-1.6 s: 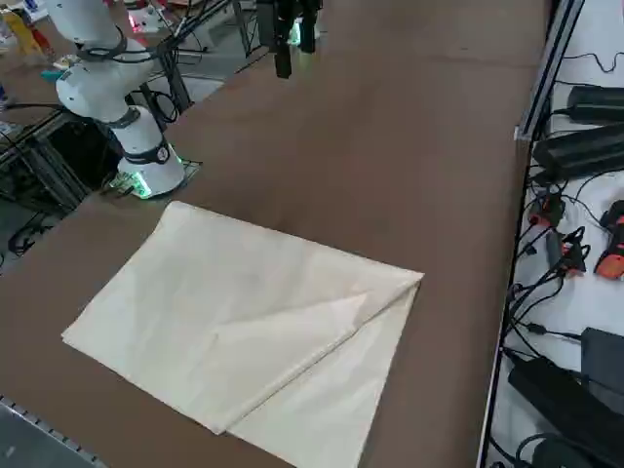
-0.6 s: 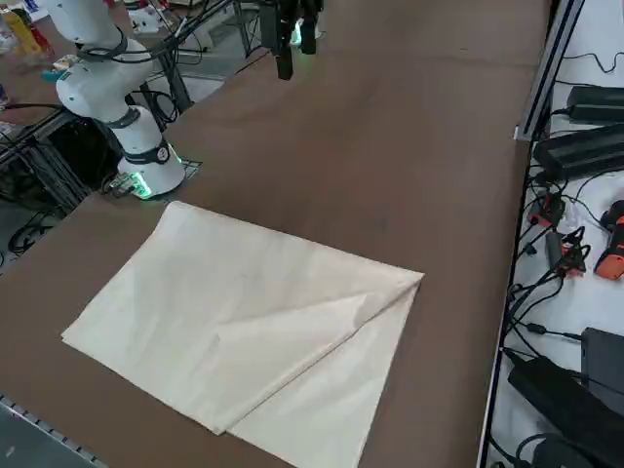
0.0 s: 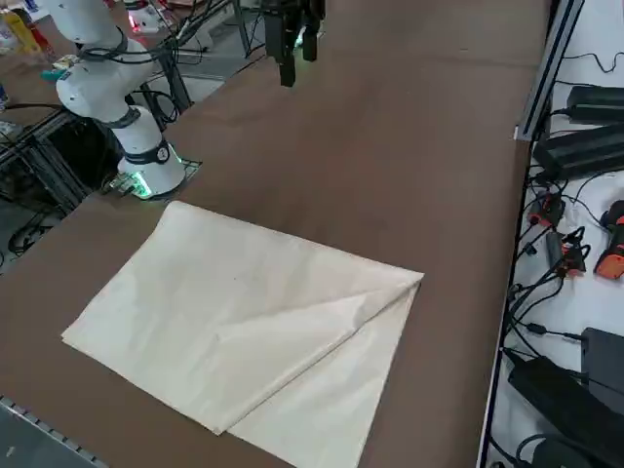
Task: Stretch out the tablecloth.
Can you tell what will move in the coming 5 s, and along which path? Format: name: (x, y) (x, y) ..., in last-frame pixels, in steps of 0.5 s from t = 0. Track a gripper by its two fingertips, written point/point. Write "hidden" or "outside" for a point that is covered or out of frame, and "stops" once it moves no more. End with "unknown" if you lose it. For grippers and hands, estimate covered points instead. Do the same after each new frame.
gripper: (287, 84)/(310, 60) (272, 112)/(296, 88) (262, 163)/(281, 134) (256, 229)/(264, 195) (262, 291)/(256, 257) (269, 322)/(258, 289) (260, 332)/(249, 299) (254, 336)/(243, 303) (249, 341)/(238, 308) (242, 345)/(232, 311) (240, 342)/(231, 312)

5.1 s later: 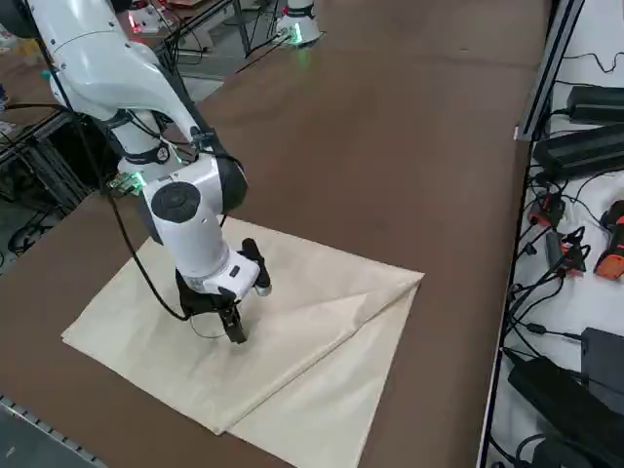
cream tablecloth: (255, 330) (255, 330) (255, 330) (256, 329) (256, 329) (257, 328) (257, 327) (258, 325) (260, 322) (261, 321) (263, 318)
gripper: (240, 341)/(232, 314) (240, 335)/(236, 322) (241, 328)/(241, 327) (262, 317)/(261, 316) (281, 294)/(281, 294) (298, 268)/(298, 267) (313, 242)/(313, 241) (322, 223)/(323, 222) (340, 205)/(341, 205) (357, 208)/(358, 207) (376, 211)/(377, 211)

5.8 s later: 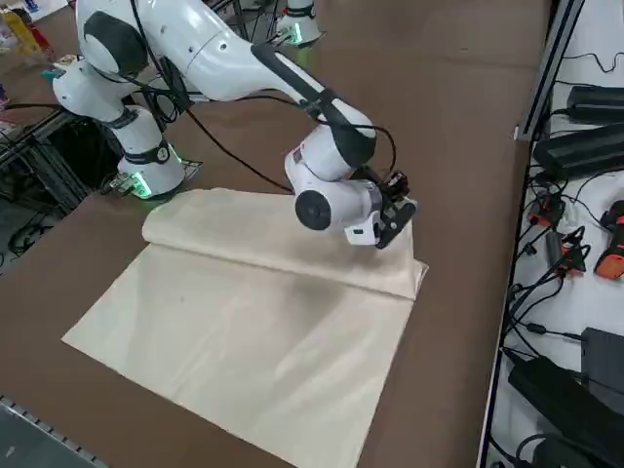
cream tablecloth: (265, 313) (268, 308) (270, 304) (271, 301) (272, 300) (273, 298) (274, 296) (275, 294) (276, 292) stops
gripper: (403, 194)/(403, 193) (424, 183)/(424, 183) (433, 174)/(434, 173) (437, 174)/(438, 173) (445, 184)/(446, 184) (452, 176)/(452, 176) (454, 170)/(454, 170) (455, 170)/(456, 170) (458, 166)/(459, 166) (458, 163)/(461, 161) (457, 159)/(461, 155)

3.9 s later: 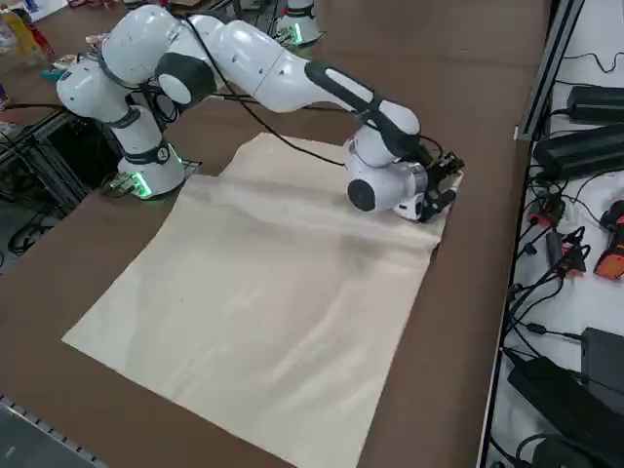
gripper: (458, 167)/(459, 166) (459, 164)/(460, 162) (457, 160)/(461, 156) (457, 154)/(461, 150) (458, 150)/(462, 146) (461, 167)/(477, 147) (449, 191)/(467, 158) (429, 215)/(447, 183) (396, 242)/(414, 218) (384, 243)/(389, 236) (388, 239)/(391, 236)

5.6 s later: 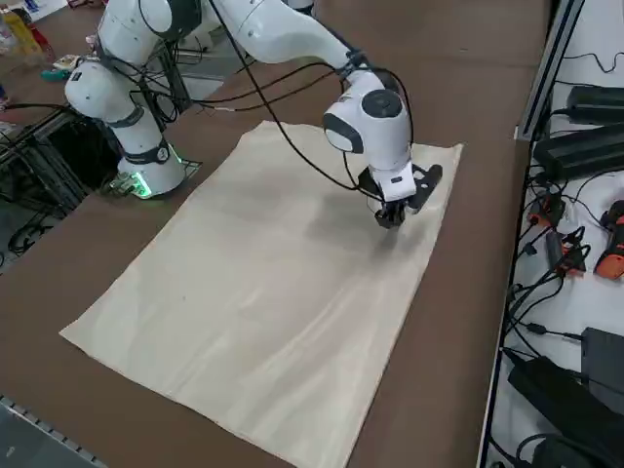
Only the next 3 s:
gripper: (397, 225)/(399, 222) (400, 220)/(402, 217) (409, 213)/(421, 195) (417, 175)/(435, 144) (402, 154)/(419, 124) (346, 117)/(366, 89) (305, 80)/(331, 54)

